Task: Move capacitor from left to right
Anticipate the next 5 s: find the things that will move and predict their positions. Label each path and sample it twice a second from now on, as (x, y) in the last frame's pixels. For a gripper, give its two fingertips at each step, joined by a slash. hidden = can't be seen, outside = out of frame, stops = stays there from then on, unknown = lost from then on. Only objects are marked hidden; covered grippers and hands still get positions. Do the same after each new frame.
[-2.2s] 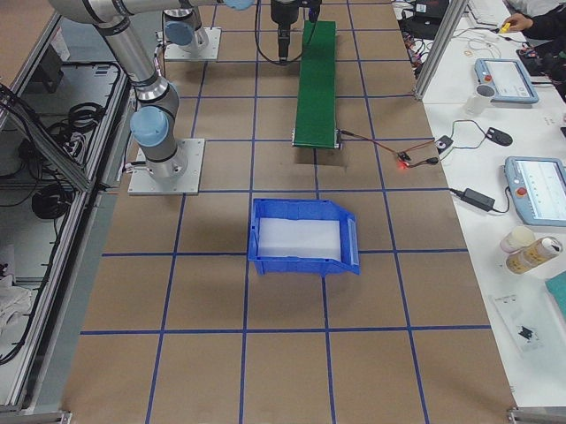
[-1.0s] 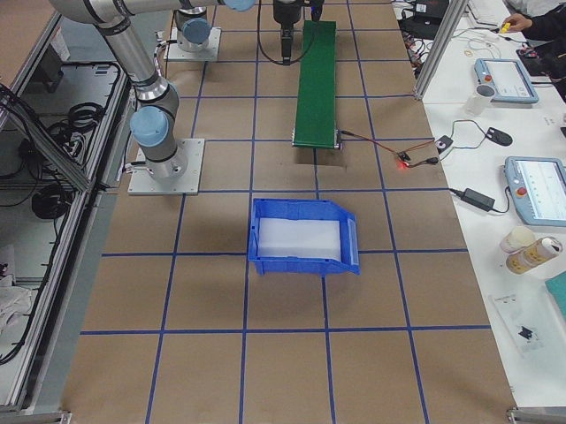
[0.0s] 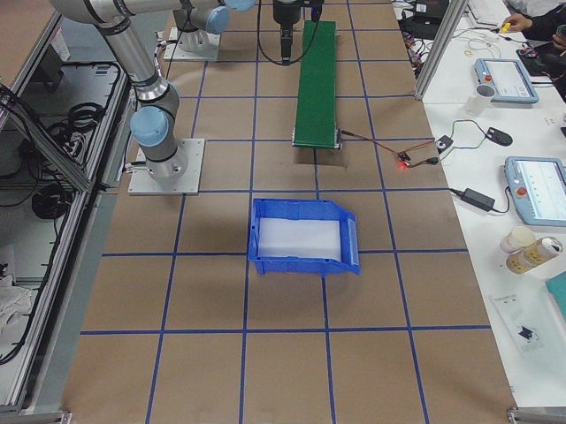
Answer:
robot's left gripper: outside outside outside outside outside outside outside outside outside outside (328, 6)/(328, 10)

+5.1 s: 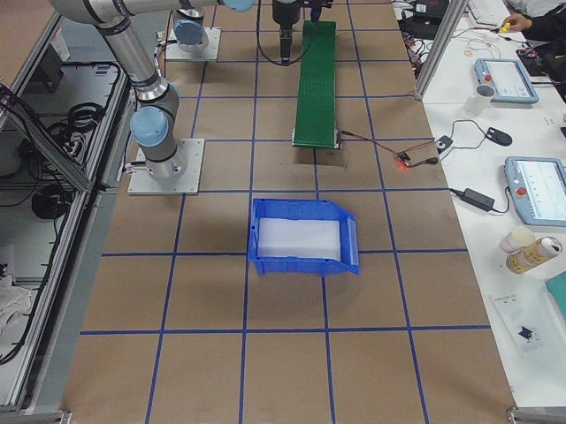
robot's left gripper: (330, 10)/(330, 14) (328, 24)/(328, 28) (324, 30)/(324, 34) (326, 27)/(326, 35) (321, 21)/(322, 31) outside/(317, 10) outside/(310, 1) outside outside stops
robot's right gripper: (287, 48)/(286, 66) (287, 48)/(286, 66) (287, 49)/(286, 66) (287, 49)/(285, 66) (287, 49)/(285, 66) (297, 73)/(297, 89) (313, 96)/(314, 112) (320, 104)/(322, 120) stops

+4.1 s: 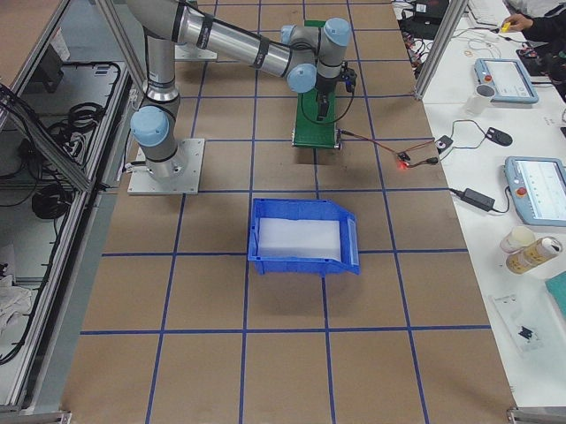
small dark capacitor: hidden hidden hidden hidden hidden hidden hidden (316, 107) (316, 111) (316, 117) (319, 129)
robot's right gripper: (318, 103)/(319, 120) (319, 104)/(319, 120) (318, 103)/(319, 120) (319, 104)/(319, 120) (320, 100)/(321, 118) (319, 99)/(320, 119) (319, 99)/(320, 119) (319, 101)/(320, 120) (318, 104)/(319, 124) (317, 113)/(318, 128) (320, 122)/(321, 128)

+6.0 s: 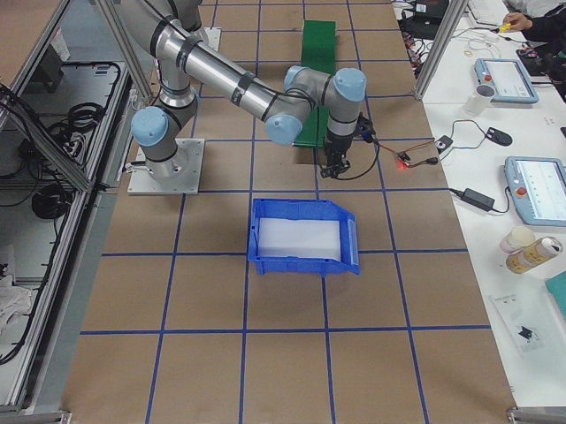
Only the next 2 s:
small dark capacitor: (332, 171) (331, 205) (328, 231) (322, 234) (321, 235)
robot's right gripper: (325, 189)/(330, 196) (317, 224)/(323, 232) (309, 202)/(323, 222) (303, 128)/(313, 150) (297, 65)/(302, 83)

